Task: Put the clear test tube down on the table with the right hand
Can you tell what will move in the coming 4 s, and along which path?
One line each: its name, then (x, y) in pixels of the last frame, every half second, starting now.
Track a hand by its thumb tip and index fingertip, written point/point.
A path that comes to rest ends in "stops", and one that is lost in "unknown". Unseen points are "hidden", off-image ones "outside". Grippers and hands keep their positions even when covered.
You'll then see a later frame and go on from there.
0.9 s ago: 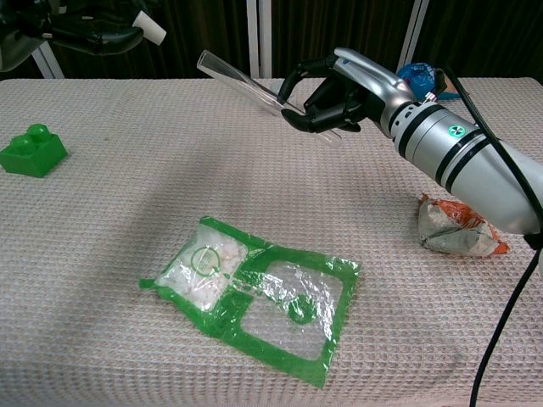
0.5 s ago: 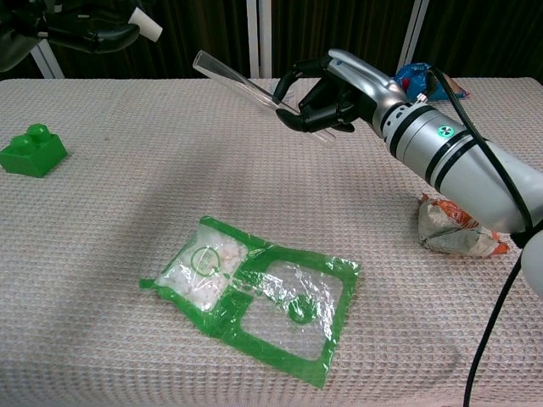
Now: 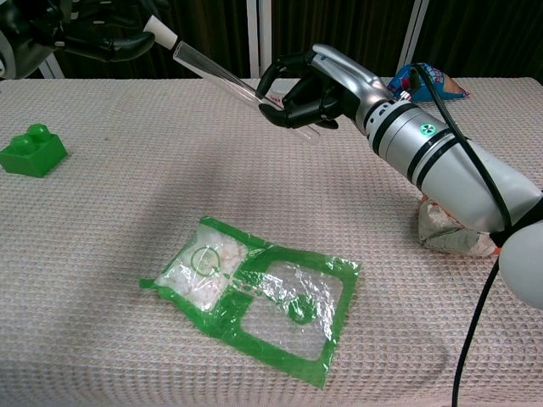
clear test tube: (248, 95) (241, 90) (237, 88) (237, 90) (241, 93) (272, 112) (278, 143) (280, 160) (281, 163)
white stopper: (160, 32) (160, 31) (161, 34) (163, 41) (168, 50) (202, 92) (209, 139) (215, 165) (216, 169)
left robot hand: (153, 37)/(158, 18) (152, 35)/(157, 16) (153, 39)/(158, 19) (156, 46)/(160, 27) (156, 49)/(163, 13) (119, 53)/(101, 4) (105, 66)/(101, 9) (85, 73)/(82, 13) outside
right robot hand: (260, 107)/(259, 95) (254, 103)/(253, 91) (249, 100)/(248, 88) (247, 101)/(246, 88) (250, 103)/(249, 91) (276, 119)/(275, 107) (276, 148)/(276, 136) (282, 153)/(278, 117) outside

